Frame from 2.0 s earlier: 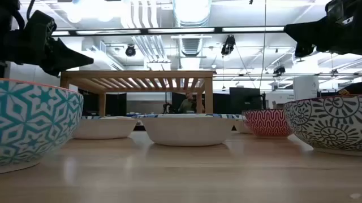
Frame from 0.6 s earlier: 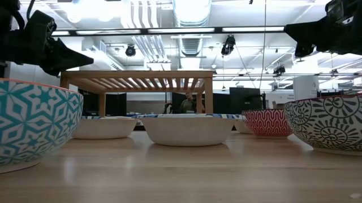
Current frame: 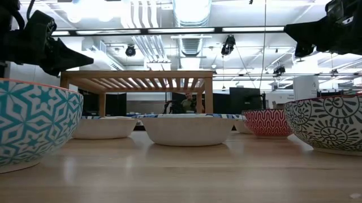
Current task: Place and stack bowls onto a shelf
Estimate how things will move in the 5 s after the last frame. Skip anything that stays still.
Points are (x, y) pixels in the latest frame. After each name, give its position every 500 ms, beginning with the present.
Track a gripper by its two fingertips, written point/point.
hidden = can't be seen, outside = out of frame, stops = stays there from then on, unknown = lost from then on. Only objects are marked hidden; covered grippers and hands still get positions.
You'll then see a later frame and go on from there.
robot's left gripper: (92, 60)/(92, 60) (92, 61)/(92, 61) (91, 36)/(91, 36) (82, 1)/(82, 1) outside (104, 12)/(104, 12) (108, 8)/(108, 8) (108, 3)/(108, 3) stops
robot's right gripper: (280, 40)/(280, 40) (280, 40)/(280, 40) (281, 31)/(280, 32) (277, 20)/(276, 21) (258, 45)/(258, 46) (259, 51)/(259, 52) (226, 52)/(226, 52) (230, 71)/(230, 71) (241, 81)/(241, 81) (238, 81)/(238, 82) (265, 95)/(263, 97)

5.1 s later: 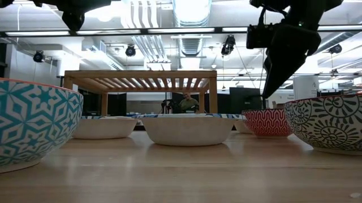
red patterned bowl: (271, 123) (271, 123) (272, 113) (273, 100) (252, 37) (229, 7) (191, 14) (181, 39) (173, 59) stops
robot's left gripper: (109, 2)/(109, 2) (109, 2)/(109, 2) (109, 2)/(109, 2) (109, 2)/(109, 2) (109, 2)/(109, 2) (109, 2)/(109, 2) outside outside stops
robot's right gripper: (265, 96)/(263, 98) (273, 121)/(270, 121) (275, 130)/(274, 130) (269, 100)/(269, 100) (248, 31)/(248, 31) outside (187, 19)/(187, 19) (169, 57)/(169, 57) (172, 62)/(172, 62) stops

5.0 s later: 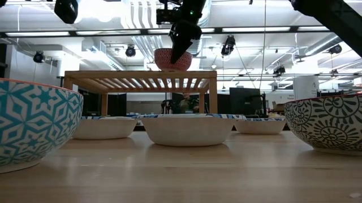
robot's left gripper: outside outside outside outside outside outside outside outside outside (120, 20)/(120, 20) (91, 84)/(90, 84)
robot's right gripper: (172, 62)/(172, 62) (172, 63)/(172, 62) (169, 62)/(169, 62) (169, 52)/(170, 52) (182, 26)/(182, 26) (199, 51)/(199, 51) (209, 50)/(209, 50) (232, 29)/(232, 29) (254, 27)/(253, 27) (268, 29)/(268, 29) (268, 30)/(268, 30)

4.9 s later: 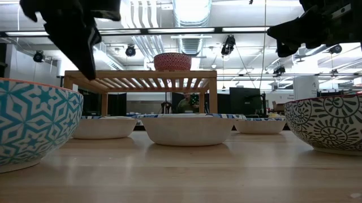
white paper bowl: (102, 127) (102, 127) (102, 127) (102, 127) (100, 125) (98, 112) (106, 49) (111, 28) (114, 38) (116, 50) (118, 62)
robot's left gripper: (93, 79)/(93, 79) (91, 94)/(85, 100) (95, 111)/(91, 117) (95, 126)/(91, 134) (94, 128)/(93, 129) (87, 116)/(87, 116) (91, 40)/(91, 40) (107, 17)/(107, 17) (116, 46)/(116, 46) (114, 62)/(114, 62) (117, 61)/(117, 63)

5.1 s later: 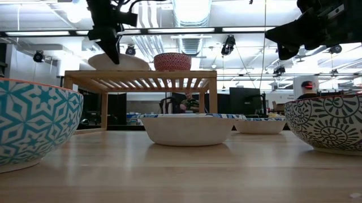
robot's left gripper: (118, 61)/(117, 63) (121, 57)/(119, 61) (124, 36)/(123, 36) outside (120, 2)/(122, 0) (107, 11)/(109, 13) (94, 13)/(98, 10) (94, 12)/(98, 9) (93, 13)/(98, 10) (94, 13)/(98, 11) (96, 14)/(100, 13)
robot's right gripper: (266, 33)/(266, 33) (266, 33)/(266, 33) (265, 34)/(265, 34) (258, 37)/(258, 37) (276, 81)/(276, 81) (266, 84)/(266, 84) (264, 103)/(265, 103) (259, 102)/(264, 103) (264, 121)/(263, 118) (261, 120)/(260, 117) (262, 121)/(260, 118)

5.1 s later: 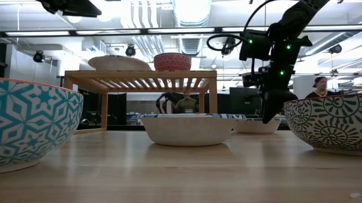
white paper bowl: (255, 125) (257, 123) (219, 93) (181, 63) (147, 40) (131, 46) (124, 54) (121, 60) (118, 64) stops
robot's left gripper: (96, 14)/(100, 12) (96, 15)/(100, 13) (93, 11)/(98, 8) (87, 17)/(92, 14) stops
robot's right gripper: (262, 123)/(261, 120) (262, 120)/(262, 120) (247, 63)/(247, 62) (192, 29)/(192, 29) (154, 37)/(154, 37) (144, 38)/(144, 38) (142, 38)/(142, 34) (138, 43)/(139, 42) (137, 44)/(137, 44) (155, 33)/(156, 34) (186, 37)/(192, 45)

